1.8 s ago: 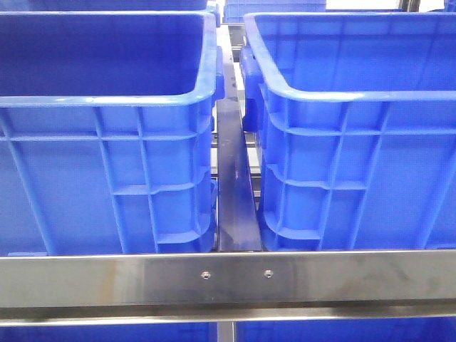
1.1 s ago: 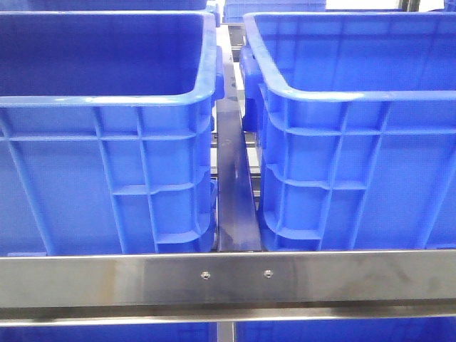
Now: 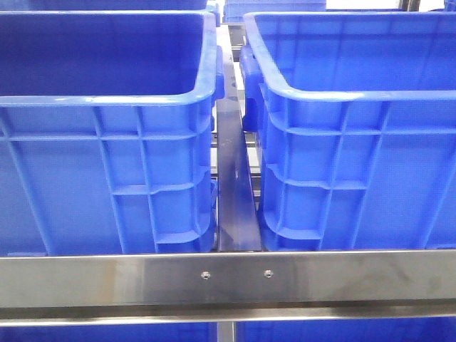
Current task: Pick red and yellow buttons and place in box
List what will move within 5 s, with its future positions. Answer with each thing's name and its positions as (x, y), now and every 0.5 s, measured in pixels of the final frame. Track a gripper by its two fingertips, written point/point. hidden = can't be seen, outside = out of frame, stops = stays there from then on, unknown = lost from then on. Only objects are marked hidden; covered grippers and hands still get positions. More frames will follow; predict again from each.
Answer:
yellow push button: hidden hidden hidden hidden hidden (24, 79) (97, 34) (188, 33) (212, 30) stops
left gripper: outside outside outside (1, 125)/(11, 118) (1, 126)/(11, 118) (19, 88)/(27, 77) (94, 48)/(101, 34) (184, 46)/(190, 32) (211, 43)/(215, 30) stops

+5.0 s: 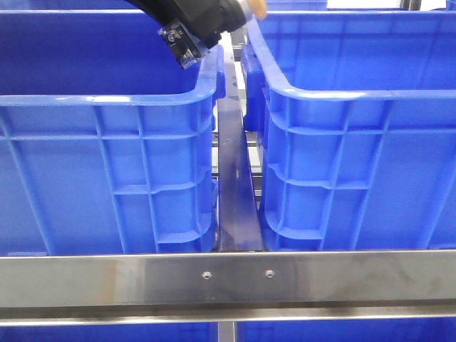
yellow push button: (212, 30) (212, 30) (212, 30) (212, 29) (211, 28) (210, 26) (209, 23) (303, 8) (382, 11) (392, 29) (378, 70)
left gripper: (211, 43)/(215, 30) (211, 43)/(215, 30) (211, 43)/(215, 30) (211, 43)/(215, 30) (210, 43)/(215, 29) (205, 35)/(213, 26) (194, 17)/(211, 20) (192, 9)/(204, 6) (191, 6)/(201, 0) stops
right gripper: outside outside (274, 16)/(279, 7) (253, 29)/(258, 17) (245, 31)/(249, 19) (243, 29)/(245, 17) (240, 26)/(242, 14) outside (427, 7)/(413, 0) (410, 19)/(390, 9) (397, 57)/(371, 48)

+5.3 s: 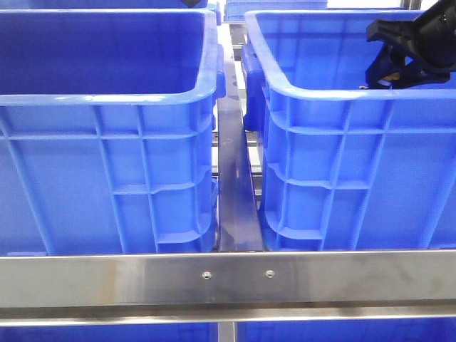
yellow push button: (378, 102) (369, 111) (364, 110) stops
left gripper: (191, 6)/(201, 0) (191, 6)/(201, 0) (191, 6)/(201, 0) (191, 6)/(201, 0) (191, 6)/(201, 0) (191, 6)/(201, 0) (119, 15)/(147, 10) (38, 33)/(86, 29) (2, 79)/(55, 77) (11, 121)/(68, 119) (24, 138)/(75, 136)
right gripper: (394, 87)/(368, 80) (389, 96)/(357, 88) (393, 88)/(355, 81) (402, 57)/(379, 45) (411, 22)/(409, 4) outside outside outside outside outside outside

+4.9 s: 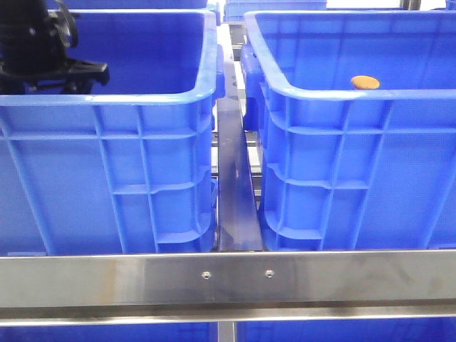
red push button: hidden hidden (48, 83) (125, 9) hidden (278, 7) (282, 6) stops
left gripper: (20, 137)/(77, 134) (39, 144)/(68, 143) (37, 87)/(70, 94) (113, 23)/(137, 10) (208, 9)/(218, 2) (266, 24)/(276, 10) (271, 24)/(281, 10) stops

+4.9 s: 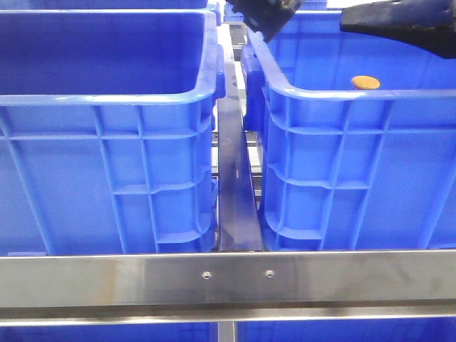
red push button: (282, 6) (282, 6) (282, 5) (283, 3) (288, 2) hidden (443, 1) (441, 11) (438, 27) hidden hidden
right gripper: (341, 27)/(343, 11) outside outside outside outside outside outside outside (453, 11)/(427, 9) (453, 23)/(423, 21) (452, 43)/(415, 41)

